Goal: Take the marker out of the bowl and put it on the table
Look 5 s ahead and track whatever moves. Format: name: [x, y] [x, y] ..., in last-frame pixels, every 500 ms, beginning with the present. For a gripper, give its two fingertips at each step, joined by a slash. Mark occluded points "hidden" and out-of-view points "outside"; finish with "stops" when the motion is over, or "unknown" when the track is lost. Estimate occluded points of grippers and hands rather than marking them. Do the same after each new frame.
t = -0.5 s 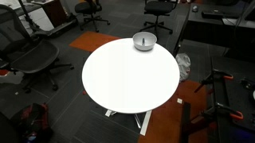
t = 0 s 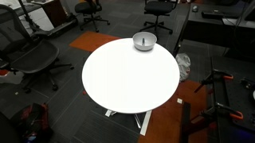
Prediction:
gripper: [248, 20]/outside [240, 18]/[245, 38] [212, 17]/[207, 31] [190, 13]/[177, 21] [174, 13]/[158, 18] [166, 16]/[150, 19] [160, 24]/[146, 25] [157, 30]/[143, 30] [154, 35]/[141, 34] [153, 38]/[140, 38] [152, 41]/[140, 40]

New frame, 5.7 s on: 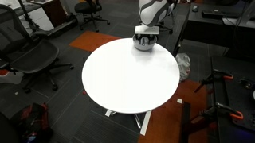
teal marker: [143, 42] [143, 42] [142, 36] [142, 29] [148, 26] [160, 31] [168, 43] [170, 52] [166, 61] [164, 65] [162, 66]
gripper: [149, 44]/[141, 44] [145, 44]/[143, 44] [144, 40]/[142, 40] [143, 30]/[140, 29] [149, 25]/[146, 24] [159, 29]/[156, 29] [167, 41]/[164, 41] [169, 50]/[166, 50] [166, 59]/[163, 59] [163, 64]/[160, 65] [164, 61]/[154, 62]

